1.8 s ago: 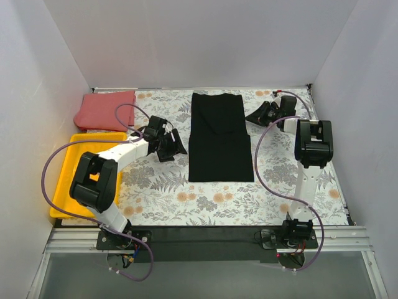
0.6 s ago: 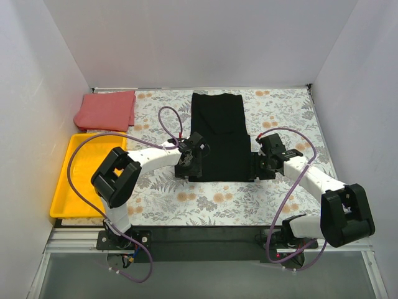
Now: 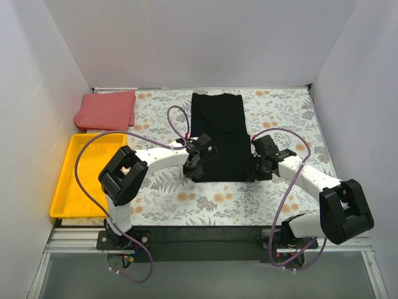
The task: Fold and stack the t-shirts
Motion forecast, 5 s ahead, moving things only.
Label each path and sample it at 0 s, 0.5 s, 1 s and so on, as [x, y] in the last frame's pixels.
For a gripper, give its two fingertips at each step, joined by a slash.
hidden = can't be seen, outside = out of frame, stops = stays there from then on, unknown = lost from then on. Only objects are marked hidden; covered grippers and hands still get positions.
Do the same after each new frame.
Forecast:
black t-shirt: [220, 140] [220, 140] [220, 140] [220, 140] [214, 147] [210, 175] [209, 165] [208, 155] [206, 150] [206, 147] [206, 146]
robot's left gripper: [193, 179]/[196, 179] [194, 179]/[196, 179] [194, 179]/[196, 179] [194, 179]/[196, 179] [188, 189]/[191, 189] [185, 221]/[187, 221] [180, 179]/[182, 179] [177, 159]/[179, 158] [174, 147]/[176, 146] [175, 142]/[177, 141] [176, 140]/[177, 140]
robot's right gripper: [247, 179]/[257, 179] [246, 179]/[256, 179] [246, 179]/[256, 178] [246, 180]/[251, 180] [246, 185]/[246, 185] [252, 209]/[252, 209] [240, 159]/[240, 159] [233, 134]/[233, 134] [226, 124]/[226, 124] [227, 130]/[227, 130] [226, 131]/[227, 131]

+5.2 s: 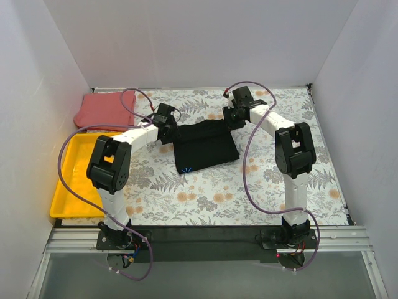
robot's left gripper: [171, 141]/[179, 138] [176, 140]/[187, 137] [181, 127]/[185, 125] [176, 125]/[180, 123] [169, 113]/[177, 108] [187, 160]/[188, 159] [181, 161]/[182, 160] [162, 143]/[168, 139] [135, 146]/[153, 137] [133, 154]/[153, 145] [135, 163]/[154, 152]
robot's right gripper: [225, 130]/[229, 129] [221, 128]/[227, 126] [212, 123]/[217, 122] [218, 118]/[220, 120] [223, 113]/[224, 115] [218, 148]/[219, 150] [224, 149]/[225, 151] [198, 156]/[200, 157] [199, 157]/[201, 158] [174, 160]/[182, 153] [175, 172]/[181, 163]

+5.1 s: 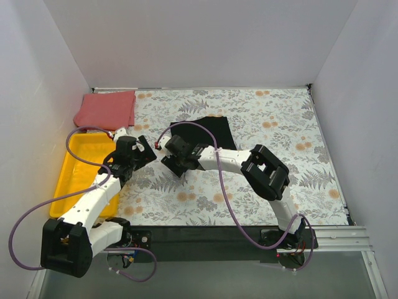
black t-shirt: [203, 143] [203, 143] [203, 142] [202, 142] [201, 141] [199, 141] [182, 130] [157, 118] [138, 109] [125, 105] [120, 106]
robot's left gripper: [135, 163]/[154, 153] [141, 167]/[158, 155] [157, 164]/[170, 149] [174, 160]/[184, 144] [178, 155]/[185, 144] [179, 146]/[181, 144] [159, 122]/[161, 121] [134, 103]/[136, 103] [117, 86]/[118, 87] [101, 87]/[102, 88] [91, 96]/[93, 97]
robot's right gripper: [176, 171]/[182, 163] [181, 165]/[181, 165] [183, 165]/[183, 165] [184, 165]/[184, 165] [184, 159]/[184, 159] [181, 160]/[184, 158] [196, 175]/[206, 166] [215, 186]/[230, 176] [225, 182]/[242, 173] stops

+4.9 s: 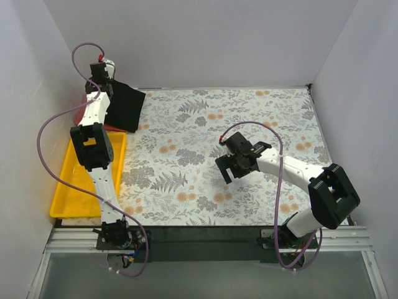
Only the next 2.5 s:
black t-shirt: [121, 106] [117, 107] [114, 108] stops
robot's left gripper: [94, 92]/[95, 92] [85, 99]/[91, 101] [76, 98]/[96, 97] [128, 93]/[150, 86] [54, 146]/[74, 132] [79, 159]/[96, 143]
robot's right gripper: [227, 181]/[244, 172] [227, 182]/[244, 174] [234, 174]/[253, 167] [277, 141]/[300, 144] [298, 139]/[325, 143] [301, 148]/[328, 152]

